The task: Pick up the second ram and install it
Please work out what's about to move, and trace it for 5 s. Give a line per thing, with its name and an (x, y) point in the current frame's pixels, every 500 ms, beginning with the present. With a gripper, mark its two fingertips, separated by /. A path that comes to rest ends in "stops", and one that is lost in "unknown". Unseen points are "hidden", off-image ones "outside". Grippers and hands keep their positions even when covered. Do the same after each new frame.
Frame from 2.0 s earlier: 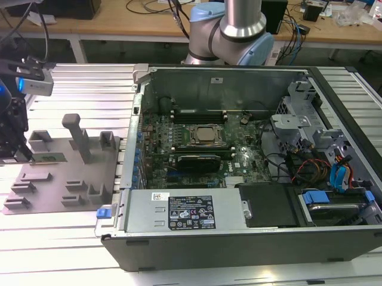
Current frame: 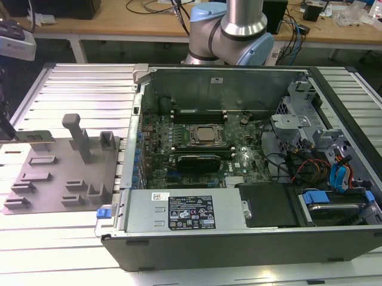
green RAM stick: (10, 138) (7, 133) (4, 129) (1, 126) (0, 123) (0, 120) (6, 118) (13, 116) (19, 114) (26, 111) (46, 111)
black robot gripper: (5, 141)/(8, 138) (3, 136)/(5, 133) (1, 132)/(2, 129) (0, 129)/(0, 126) outside outside outside outside outside (23, 114)/(25, 111) (43, 114)/(45, 111)

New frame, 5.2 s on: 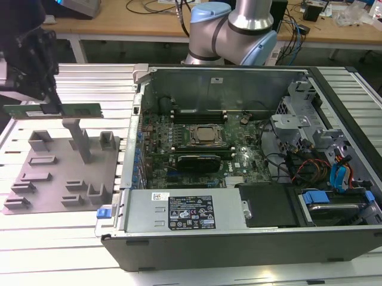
green RAM stick: (54, 111) (70, 111) (86, 111) (102, 111) (118, 111) (134, 111) (152, 110) (171, 110) (189, 109) (203, 111) (209, 116)
black robot gripper: (51, 114)/(53, 111) (67, 114)/(69, 111) (83, 114)/(85, 111) (100, 114)/(101, 111) (116, 113)/(117, 110) (132, 113)/(133, 110) (150, 113)/(151, 110) (170, 112)/(170, 109) (189, 111)/(190, 108) (203, 113)/(203, 110) (209, 118)/(209, 115)

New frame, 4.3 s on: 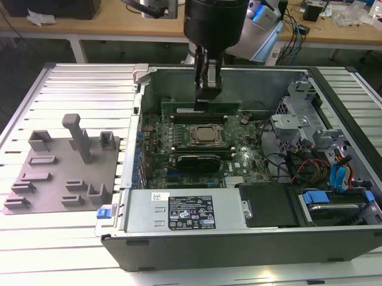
green RAM stick: (201, 109) (207, 114) (212, 119) (218, 124) (222, 127) (222, 128) (222, 129) (221, 131) (220, 134) (219, 136) (218, 139)
black robot gripper: (201, 111)/(201, 108) (207, 116)/(207, 113) (213, 121)/(212, 118) (219, 126)/(218, 123) (222, 129)/(221, 126) (222, 130)/(221, 127) (222, 131)/(221, 128) (221, 133)/(221, 130) (220, 135)/(220, 133) (219, 138)/(219, 135) (218, 141)/(218, 138)

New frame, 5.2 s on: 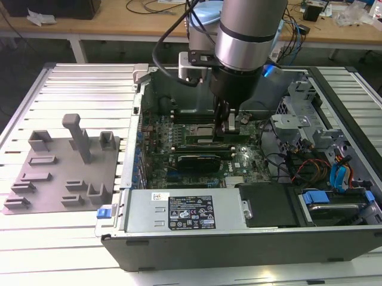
green RAM stick: (218, 140) (217, 141) (216, 141) (214, 141) (211, 140) (208, 138) (207, 139) (206, 141) (205, 142) stops
black robot gripper: (218, 142)/(218, 139) (217, 142)/(217, 140) (216, 143)/(216, 140) (214, 142)/(214, 140) (211, 141)/(211, 139) (209, 140)/(209, 138) (207, 141)/(207, 138) (206, 142)/(206, 140) (204, 144)/(204, 142) stops

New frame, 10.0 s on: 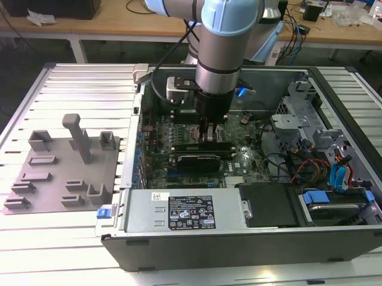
black robot gripper: (204, 150)/(204, 145) (204, 146)/(204, 141) (204, 141)/(204, 137) (205, 136)/(205, 133) (209, 136)/(209, 133) (216, 139)/(216, 137) (223, 143)/(223, 140) (225, 144)/(225, 142) (217, 143)/(217, 141) (202, 144)/(202, 142) (193, 145)/(193, 143)

